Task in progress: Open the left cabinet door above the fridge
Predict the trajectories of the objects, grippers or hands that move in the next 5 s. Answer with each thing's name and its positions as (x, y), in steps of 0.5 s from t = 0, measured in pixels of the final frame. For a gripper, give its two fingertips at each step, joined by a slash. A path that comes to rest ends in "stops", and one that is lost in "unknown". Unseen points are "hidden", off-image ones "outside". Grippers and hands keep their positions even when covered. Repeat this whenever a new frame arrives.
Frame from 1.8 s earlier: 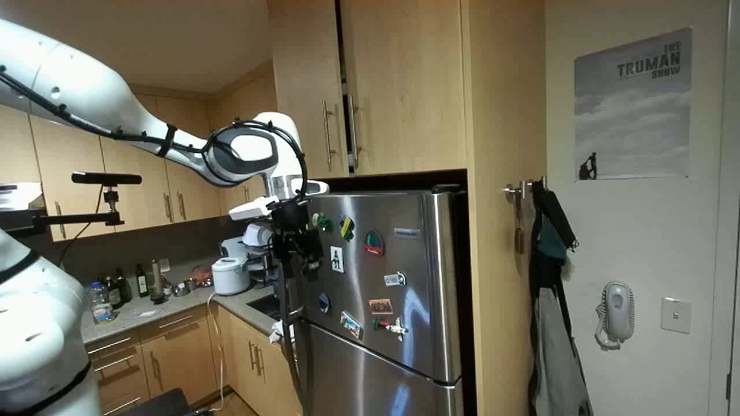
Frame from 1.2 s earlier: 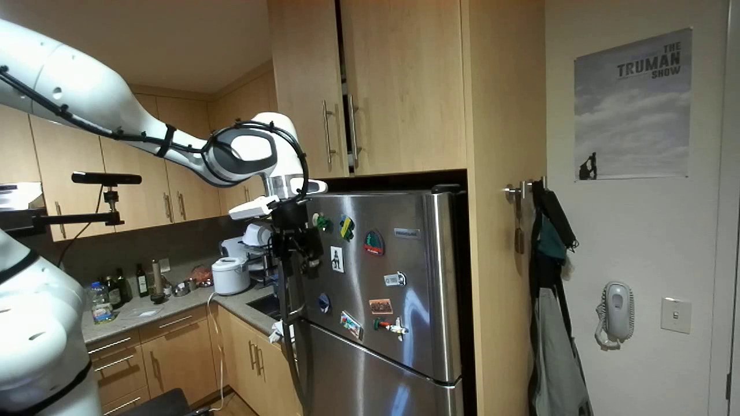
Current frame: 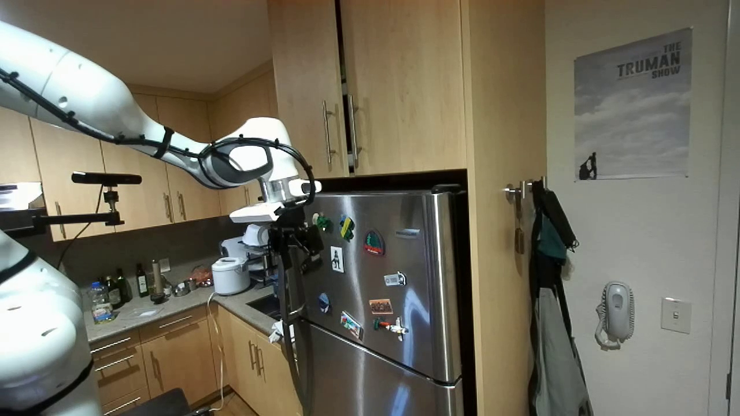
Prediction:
gripper: (316, 269)/(290, 267) (319, 264)/(292, 262) (323, 265)/(294, 262) (323, 245)/(295, 244) (318, 198)/(289, 204) (312, 183)/(283, 192) (305, 171)/(278, 180) (311, 149)/(286, 157) (317, 134)/(294, 143) stops

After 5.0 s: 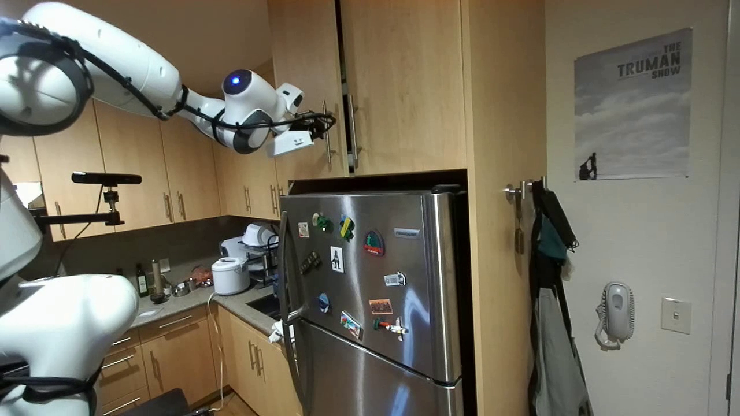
gripper: (321, 135)/(298, 143) (325, 122)/(302, 131) (331, 119)/(309, 128) (334, 127)/(314, 135) (328, 131)/(321, 133) (323, 131)/(323, 132) (312, 136)/(312, 136) (314, 128)/(307, 131) (325, 105)/(305, 114) (333, 119)/(310, 128) (335, 131)/(312, 139)

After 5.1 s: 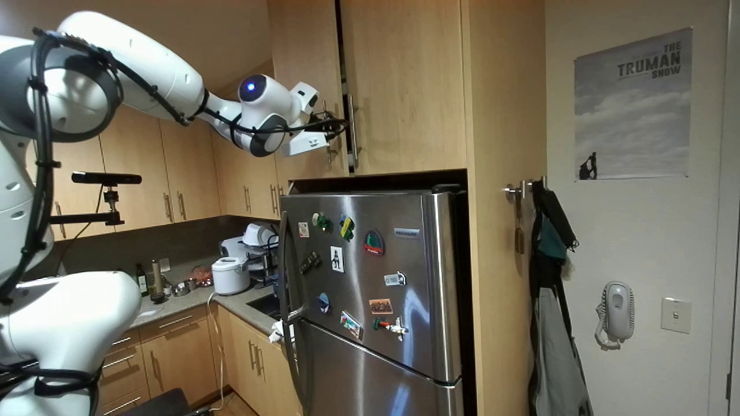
wooden cabinet door: (309, 88) (309, 88) (309, 88) (309, 88) (307, 88) (303, 88) (299, 88) (297, 88) (295, 88) (292, 88) (288, 88)
gripper: (337, 132)/(314, 139) (336, 140)/(316, 146) (334, 145)/(327, 147) (332, 145)/(328, 146) (330, 145)/(326, 146) (323, 146)/(319, 147) (317, 147)/(313, 148) (312, 147)/(308, 148) (309, 147)/(305, 149) stops

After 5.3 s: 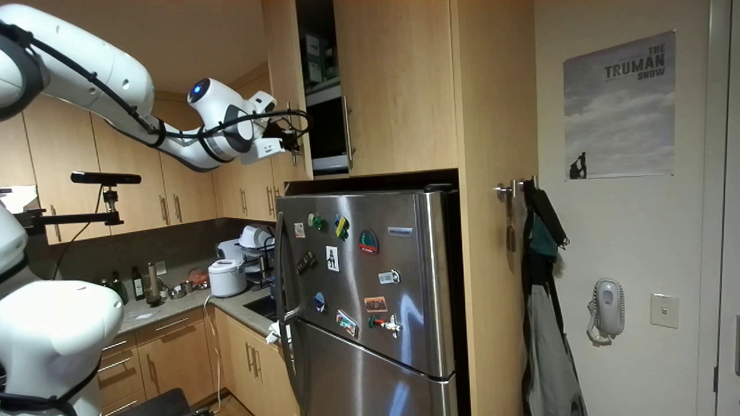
wooden cabinet door: (286, 88) (280, 89) (274, 89) (269, 89) (263, 90) (261, 90) (262, 90) (264, 90) (266, 90) stops
gripper: (297, 148)/(293, 149) (287, 149)/(283, 150) (277, 149)/(273, 150) (265, 150)/(261, 151) (256, 152)/(247, 157) (252, 152)/(235, 165) (253, 152)/(235, 165) (257, 151)/(237, 165) (259, 151)/(239, 165) (260, 151)/(240, 164) (266, 150)/(245, 163)

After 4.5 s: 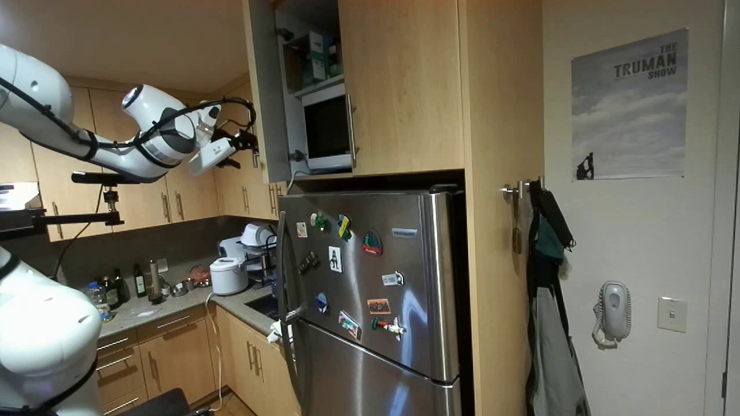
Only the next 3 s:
gripper: (260, 151)/(240, 164) (266, 150)/(244, 163) (269, 150)/(247, 162) (266, 149)/(244, 160) (256, 143)/(233, 155) (241, 135)/(217, 147) (242, 137)/(218, 150)

